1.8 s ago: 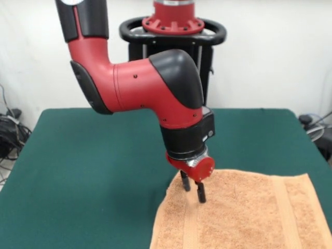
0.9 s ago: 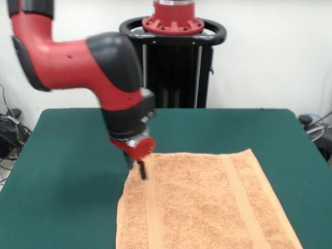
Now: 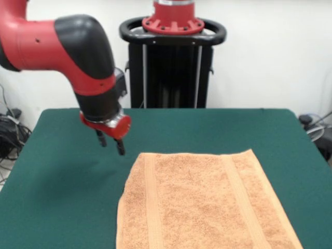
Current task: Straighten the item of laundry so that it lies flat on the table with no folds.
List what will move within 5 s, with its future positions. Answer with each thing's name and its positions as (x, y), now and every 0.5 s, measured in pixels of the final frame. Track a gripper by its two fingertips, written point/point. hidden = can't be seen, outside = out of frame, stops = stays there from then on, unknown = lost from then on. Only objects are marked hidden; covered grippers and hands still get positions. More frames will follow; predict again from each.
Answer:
gripper: (125, 154)/(111, 148) (159, 168)/(144, 163) (167, 172)/(151, 168) (166, 172)/(151, 167) (164, 164)/(149, 159) (168, 158)/(154, 154) (168, 162)/(154, 157) (167, 162)/(153, 157) (159, 159)/(158, 159) (158, 159)/(158, 159) (158, 156)/(158, 156)

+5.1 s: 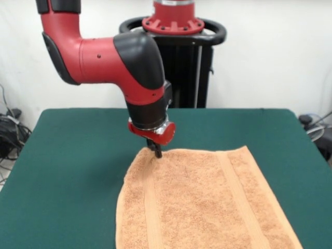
orange towel: (199, 201) (198, 199) (198, 198) (199, 198) (200, 197) (201, 194) (203, 191) (203, 193) (202, 195) (202, 195) (199, 197)
gripper: (158, 155)/(158, 155) (159, 143)/(159, 143) (168, 134)/(168, 134) (169, 134)/(169, 134) (174, 133)/(174, 133) (185, 119)/(185, 119) (185, 109)/(185, 109) (193, 127)/(191, 126) (207, 134)/(190, 124) (208, 136)/(190, 126) (196, 126)/(178, 115)

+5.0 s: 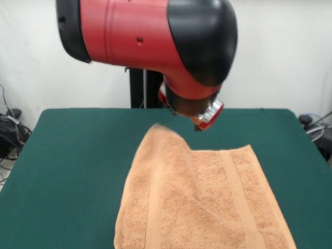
orange towel: (199, 197) (198, 198) (198, 198) (198, 198) (198, 198) (198, 198) (198, 198) (198, 198) (196, 200) (196, 200) (193, 200)
gripper: (195, 125)/(177, 114) (191, 101)/(173, 88) (186, 108)/(167, 95) (161, 158)/(142, 145) (159, 184)/(140, 171) (163, 207)/(145, 196) (159, 217)/(142, 206) (136, 205)/(120, 193) (125, 216)/(109, 204) (124, 217)/(109, 205) (117, 218)/(117, 218)

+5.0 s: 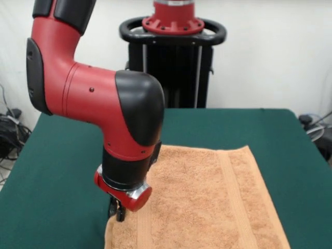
orange towel: (193, 200) (177, 202) (173, 203) (169, 203) (170, 203) (168, 203) (173, 204) (179, 203) (181, 203) (181, 203) (170, 203)
gripper: (117, 218)/(117, 218) (102, 229)/(87, 218) (96, 235)/(79, 226) (90, 235)/(89, 234) (90, 232)/(90, 231) (90, 218)/(89, 218) (116, 198)/(116, 198) (142, 197)/(124, 190) (147, 195)/(129, 187) (152, 192)/(134, 184) (150, 175)/(132, 166)

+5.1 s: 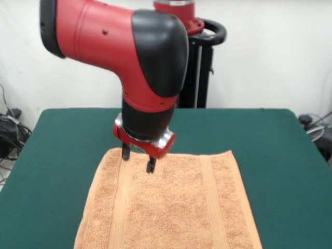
gripper: (148, 168)/(130, 160) (136, 143)/(118, 133) (128, 176)/(110, 166) (134, 193)/(117, 184) (143, 190)/(127, 181) (144, 188)/(129, 180) (137, 183)/(137, 183) (135, 184)/(135, 184) (117, 173)/(117, 173) (101, 153)/(101, 153) (97, 152)/(97, 152)

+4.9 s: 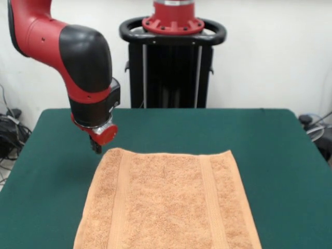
gripper: (98, 151)/(98, 151) (96, 153)/(96, 153) (96, 153)/(96, 153) (98, 153)/(98, 153) (112, 149)/(112, 149) (128, 133)/(128, 133) (128, 138)/(128, 138) (131, 147)/(131, 147) (131, 157)/(131, 157) stops

